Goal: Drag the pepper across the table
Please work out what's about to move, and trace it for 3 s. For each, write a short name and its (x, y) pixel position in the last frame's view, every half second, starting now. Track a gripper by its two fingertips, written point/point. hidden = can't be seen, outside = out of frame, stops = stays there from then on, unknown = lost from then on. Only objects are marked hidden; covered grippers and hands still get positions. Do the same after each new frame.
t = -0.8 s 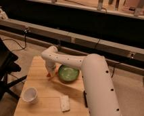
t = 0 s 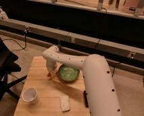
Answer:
red pepper: (52, 74) (53, 73) (54, 73) (54, 73) (57, 72) (58, 72) (59, 72)
green bowl: (69, 73) (69, 73) (70, 73) (71, 73) (72, 73) (73, 73) (74, 73)
robot's right gripper: (52, 75)/(51, 75) (53, 75)/(53, 74) (55, 75)/(54, 74) (53, 75)/(52, 74) (56, 74)/(56, 74) stops

